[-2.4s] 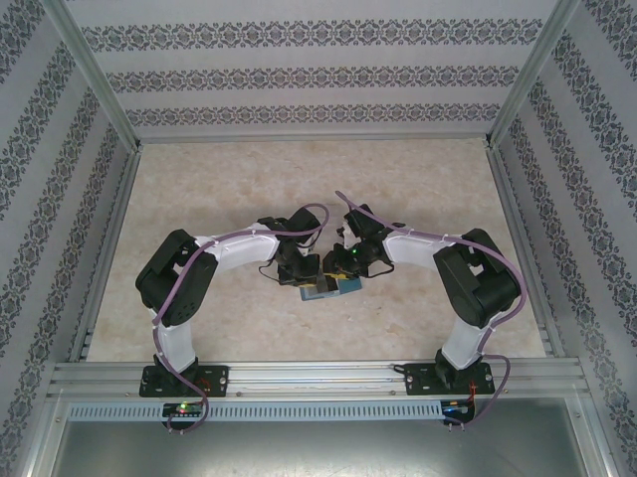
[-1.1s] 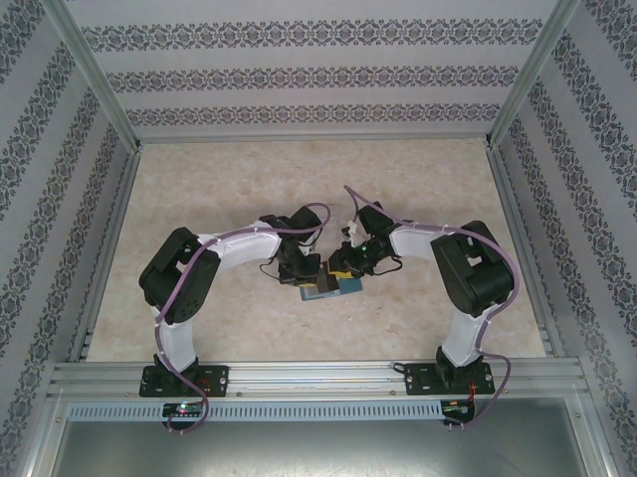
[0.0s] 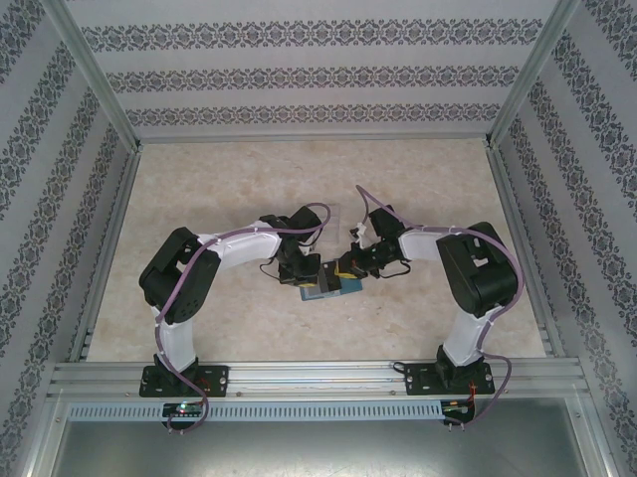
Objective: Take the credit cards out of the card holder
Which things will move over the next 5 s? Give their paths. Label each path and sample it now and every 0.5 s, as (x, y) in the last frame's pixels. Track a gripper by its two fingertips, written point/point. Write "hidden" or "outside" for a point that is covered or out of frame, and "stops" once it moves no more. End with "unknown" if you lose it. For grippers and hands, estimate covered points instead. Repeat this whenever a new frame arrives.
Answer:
black credit card: (329, 276) (336, 269) (340, 262) (338, 242) (335, 222) (330, 212) (322, 217) (322, 224) (324, 231) stops
robot's left gripper: (312, 285)/(312, 285) (311, 283)/(311, 283) (307, 281)/(307, 281) (297, 270)/(299, 270) (274, 270)/(276, 269) (267, 273)/(270, 272) (264, 277)/(266, 276) stops
robot's right gripper: (337, 273)/(338, 273) (343, 268)/(344, 268) (347, 258)/(348, 258) (347, 235)/(347, 235) (342, 214)/(343, 213) (330, 207)/(330, 207) (324, 213)/(324, 212) (322, 219)/(322, 219) (324, 227)/(324, 226) (323, 235)/(323, 232) (321, 229)/(320, 223)

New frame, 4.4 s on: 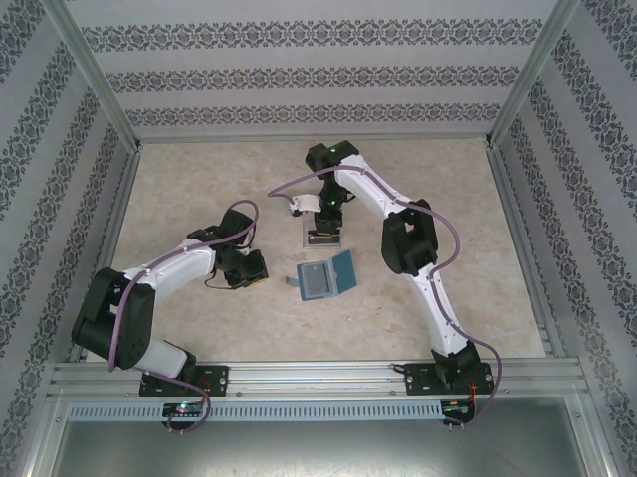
robot's left gripper: (261, 279)/(264, 278) (263, 279)/(265, 278) (263, 278)/(265, 277) (268, 273)/(270, 272) (286, 266)/(288, 266) (299, 274)/(300, 274) (293, 280)/(293, 280) stops
robot's right gripper: (323, 234)/(323, 231) (321, 232)/(321, 226) (321, 221)/(322, 216) (320, 222)/(322, 216) (320, 219)/(325, 217) (321, 243)/(327, 243) (311, 263)/(317, 264) (303, 280)/(309, 281) (303, 282)/(311, 282) (312, 280)/(324, 280) (321, 277)/(339, 274)

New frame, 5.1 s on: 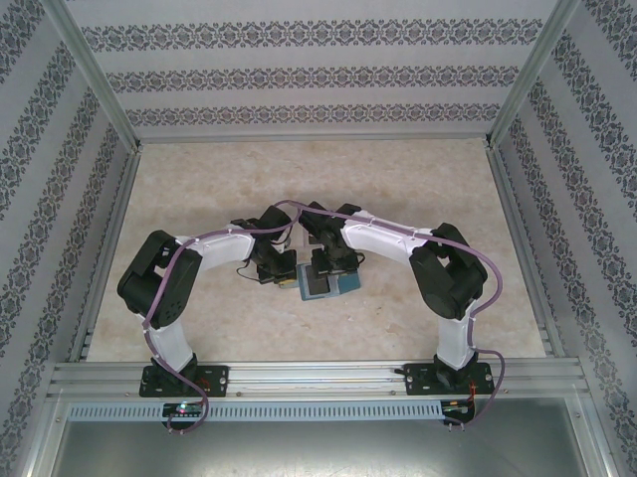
robot's left gripper: (293, 280)/(293, 280) (294, 280)/(294, 280) (296, 280)/(296, 280) (297, 280)/(297, 280) (297, 278)/(297, 278) (302, 272)/(302, 272) (316, 274)/(316, 274) (318, 281)/(318, 281) (317, 281)/(317, 281) (315, 281)/(315, 281) (312, 279)/(312, 279)
robot's right gripper: (323, 276)/(342, 273) (332, 275)/(340, 274) (341, 273)/(342, 273) (350, 275)/(350, 275) (355, 278)/(366, 277) (362, 278)/(370, 277) (355, 272)/(361, 271) (349, 269)/(359, 269) (326, 259)/(330, 260) (329, 271)/(333, 272) (337, 281)/(340, 282)

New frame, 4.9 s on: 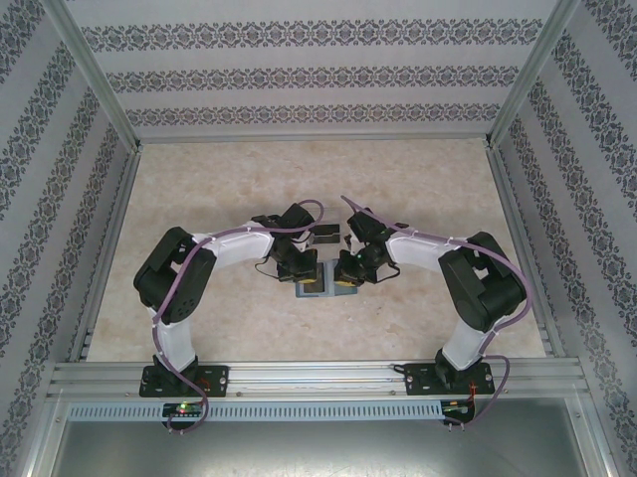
robot's right gripper: (337, 281)/(340, 282) (328, 270)/(331, 271) (317, 265)/(323, 268) (316, 269)/(322, 272) (320, 269)/(328, 272) (319, 267)/(327, 269) (316, 271)/(323, 274) (318, 273)/(325, 275) (324, 273)/(332, 275) stops

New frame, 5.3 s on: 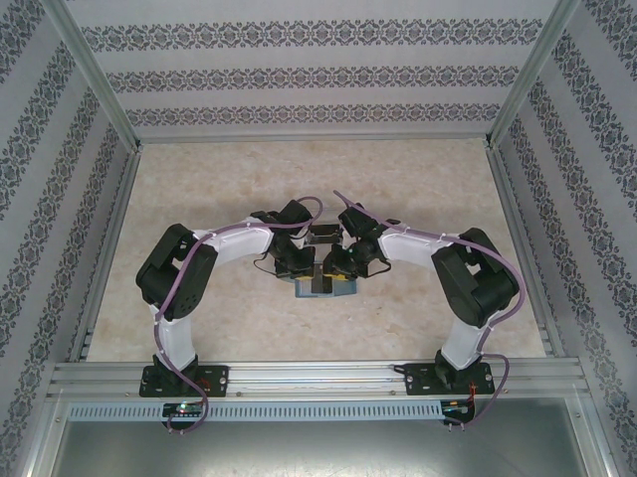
black credit card: (321, 278) (321, 278) (321, 277) (322, 277) (331, 275) (336, 276) (335, 270) (334, 259) (336, 242) (337, 226) (329, 217)
robot's left gripper: (310, 277)/(310, 277) (310, 278)/(310, 278) (310, 278)/(310, 278) (310, 278)/(310, 278) (310, 278)/(310, 278) (310, 278)/(310, 278) (307, 275)/(307, 275) (295, 265)/(295, 265) (287, 267)/(287, 267) stops
robot's right gripper: (326, 273)/(333, 276) (325, 275)/(332, 277) (324, 272)/(329, 274) (326, 271)/(328, 272) (336, 267)/(338, 267) (341, 268)/(342, 268) (337, 263)/(338, 263) (337, 255)/(337, 255) (340, 238)/(340, 238) (334, 223)/(334, 223) (329, 218)/(329, 217)

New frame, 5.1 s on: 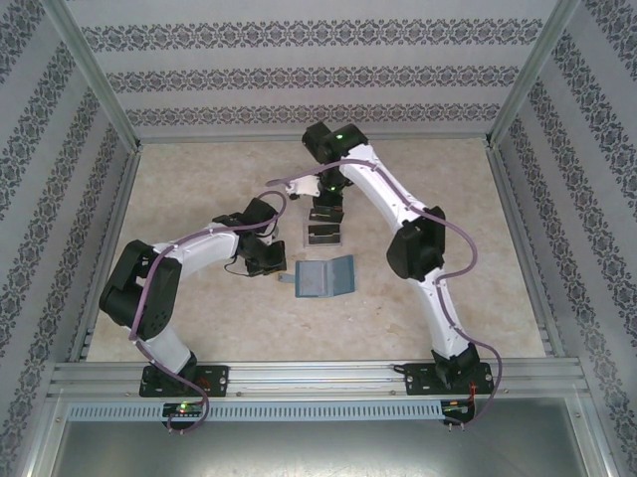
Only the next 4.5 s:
black credit card: (326, 216) (326, 226) (325, 227) stops
robot's left gripper: (282, 270)/(282, 270) (281, 271)/(281, 271) (280, 272)/(280, 272) (279, 272)/(279, 272) (278, 273)/(278, 273) (279, 270)/(279, 270) (287, 254)/(287, 254) (294, 262)/(294, 262) (297, 277)/(297, 277) (296, 279)/(296, 279)
robot's right gripper: (323, 213)/(323, 213) (323, 221)/(323, 220) (321, 219)/(321, 218) (320, 224)/(320, 224) (318, 226)/(318, 221) (314, 212)/(316, 207) (316, 221)/(317, 221) (309, 250)/(310, 251) (305, 266)/(307, 267) (303, 276)/(307, 277)

